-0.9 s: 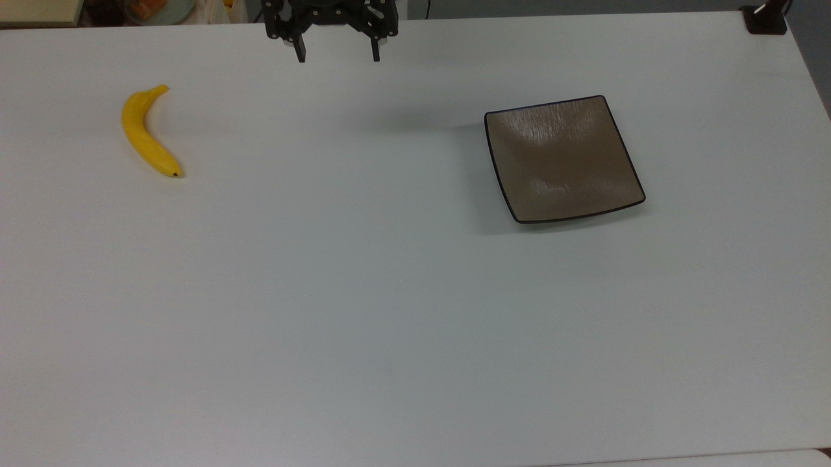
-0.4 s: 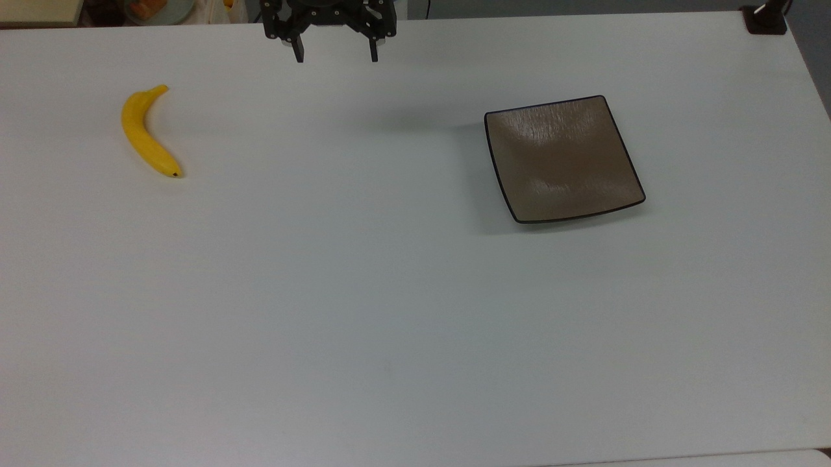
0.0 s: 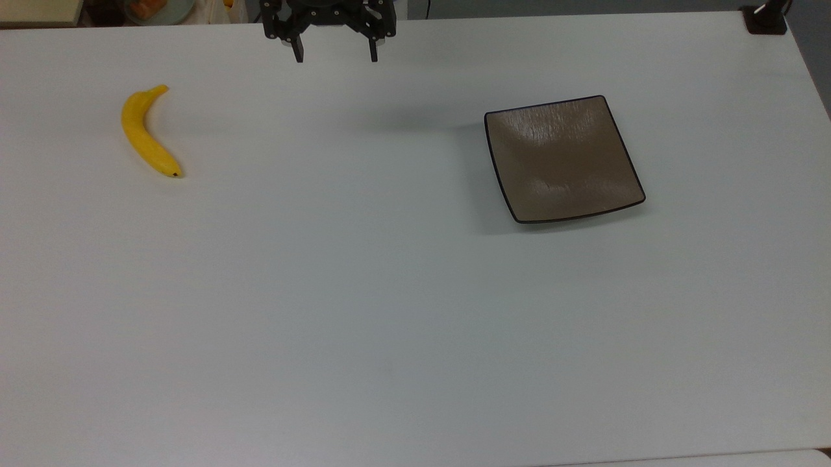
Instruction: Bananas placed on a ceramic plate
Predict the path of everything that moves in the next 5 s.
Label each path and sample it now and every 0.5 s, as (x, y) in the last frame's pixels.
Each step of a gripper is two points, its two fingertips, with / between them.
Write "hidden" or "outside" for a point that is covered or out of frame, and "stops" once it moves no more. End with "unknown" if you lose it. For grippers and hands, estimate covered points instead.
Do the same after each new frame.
yellow banana: (145, 131) (145, 131) (145, 131) (145, 131) (145, 131) (145, 131) (145, 133) (145, 133) (159, 124) (203, 119) (300, 140)
gripper: (303, 57)/(371, 57) (283, 60)/(350, 60) (194, 66)/(262, 66) (126, 81)/(191, 80) (113, 103)/(174, 99) (104, 122)/(161, 116) (121, 133)/(154, 129) (129, 134)/(147, 130) (142, 127)/(160, 123) (186, 122)/(204, 118) (276, 142)/(295, 138)

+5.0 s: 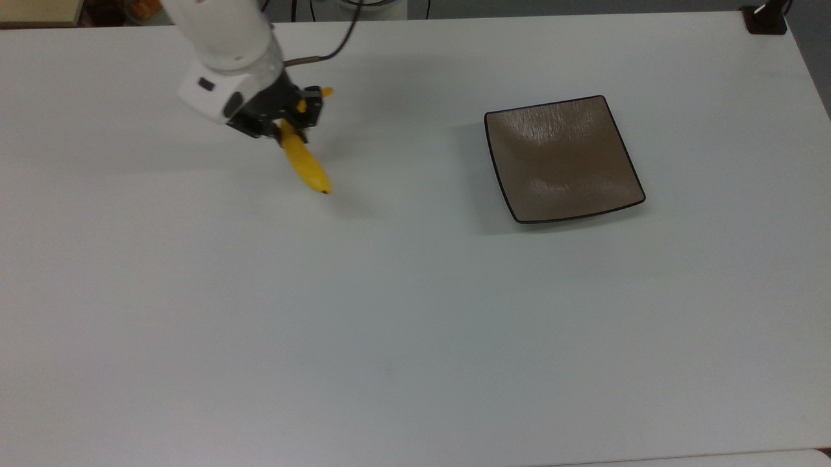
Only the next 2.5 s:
yellow banana: (301, 140) (400, 140) (507, 135) (566, 168) (553, 170) (563, 168)
gripper: (278, 142)/(297, 138) (381, 144)/(400, 139) (481, 138)/(501, 133) (545, 153)/(570, 148) (537, 157)/(598, 146) (495, 141)/(552, 128)

